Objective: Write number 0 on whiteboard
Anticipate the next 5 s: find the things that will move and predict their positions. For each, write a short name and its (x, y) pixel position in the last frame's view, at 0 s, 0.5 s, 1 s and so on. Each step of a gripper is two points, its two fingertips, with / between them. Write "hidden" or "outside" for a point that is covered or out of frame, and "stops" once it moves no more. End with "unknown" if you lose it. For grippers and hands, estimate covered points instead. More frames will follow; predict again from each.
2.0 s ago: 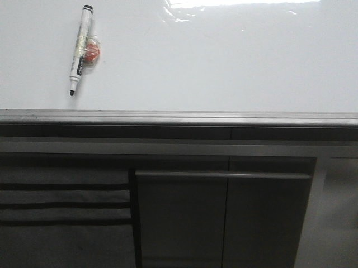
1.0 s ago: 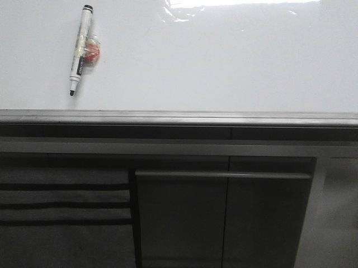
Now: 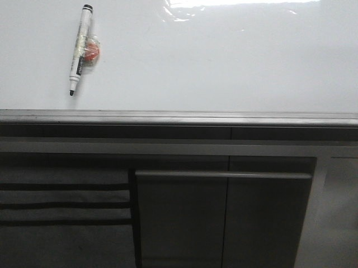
white marker with taped red magnet: (82, 50) (82, 50) (82, 50) (82, 50) (82, 50) (82, 50) (75, 41) (66, 28) (68, 31) (77, 48) (79, 52)
robot's left gripper: outside outside outside (28, 55)/(55, 54) (67, 59)/(91, 59) (74, 71)/(91, 72) (78, 77)/(83, 78) (45, 42)/(49, 43) (6, 77)/(5, 81) (33, 140)/(28, 149) (42, 94)/(39, 102)

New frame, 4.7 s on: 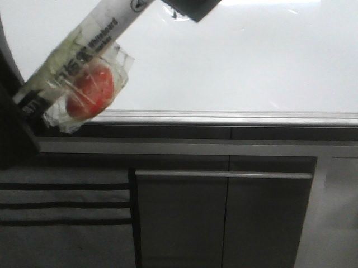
white marker with taped red magnet: (83, 58) (77, 48) (71, 39) (69, 38) (68, 40) (83, 28) (158, 3) (322, 13) (285, 31) (268, 29) (252, 27)
robot's left gripper: (28, 133)/(23, 142) (32, 97)/(28, 105) (29, 99)/(25, 107) (29, 99)/(25, 107) (27, 101)/(23, 109) (42, 84)/(32, 111) outside outside outside stops
robot's right gripper: outside outside outside outside (75, 3)/(80, 1) (77, 2)/(80, 1) outside outside (291, 8)/(298, 14) (262, 51)/(268, 55) (256, 5)/(262, 9)

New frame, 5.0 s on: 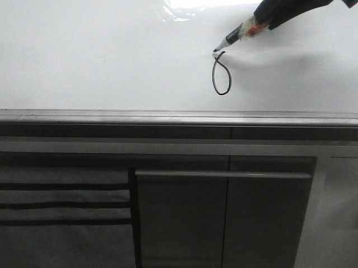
white marker with taped red magnet: (252, 27) (243, 15) (234, 3) (236, 0) hidden (144, 4) (87, 24) (83, 36) (90, 41) stops
robot's left gripper: outside outside (126, 23)/(134, 47) (181, 32)/(195, 47) (192, 29)/(196, 32) (138, 41)/(143, 42) (67, 52)/(72, 52) (71, 63)/(81, 64) (70, 79)/(90, 81) outside/(23, 39) outside
robot's right gripper: (256, 5)/(262, 9) outside outside outside outside outside outside outside outside outside outside

